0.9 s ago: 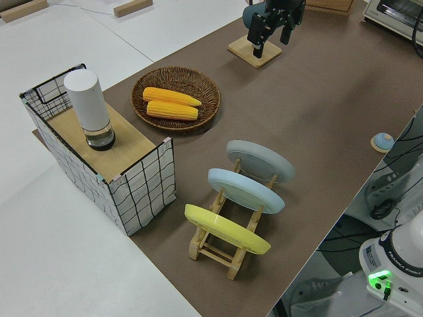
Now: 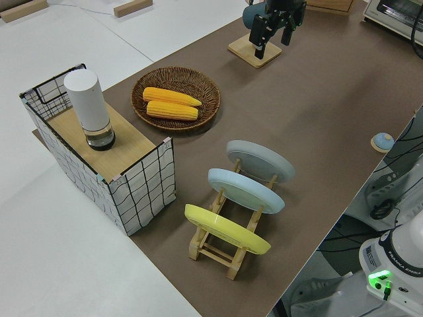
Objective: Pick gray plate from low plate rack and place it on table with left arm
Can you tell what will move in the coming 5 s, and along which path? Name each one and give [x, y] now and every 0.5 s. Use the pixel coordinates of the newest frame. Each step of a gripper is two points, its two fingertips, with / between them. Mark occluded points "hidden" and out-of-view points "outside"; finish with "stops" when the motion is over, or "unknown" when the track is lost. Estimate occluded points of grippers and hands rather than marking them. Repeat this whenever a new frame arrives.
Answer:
gray plate: [260, 162] [260, 162] [260, 162] [260, 162] [260, 162] [260, 162] [260, 162] [261, 161] [263, 160] [267, 152] [277, 129]
black robot gripper: [258, 58]/[286, 45] [250, 82]/[280, 68] [242, 106]/[274, 92] [237, 127]/[269, 113] [238, 145]/[268, 129] [239, 162]/[266, 146] [244, 165]/[267, 148] [249, 163]/[265, 149] [252, 160]/[262, 151] [258, 149]/[263, 143] [267, 125]/[272, 120]

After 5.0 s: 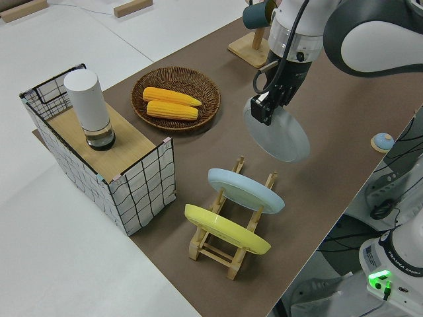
gray plate: [277, 129] [296, 116] [312, 105] hidden hidden hidden hidden hidden hidden [293, 137] [293, 137]
black robot gripper: [267, 125]/[272, 120] [282, 120]/[287, 114] [295, 117]/[299, 111] [289, 130]/[293, 124] [283, 142]/[287, 136] [278, 151]/[284, 143] [276, 153]/[287, 140] [273, 154]/[289, 137] [272, 139]/[291, 119] [271, 115]/[293, 95] [273, 93]/[296, 74]

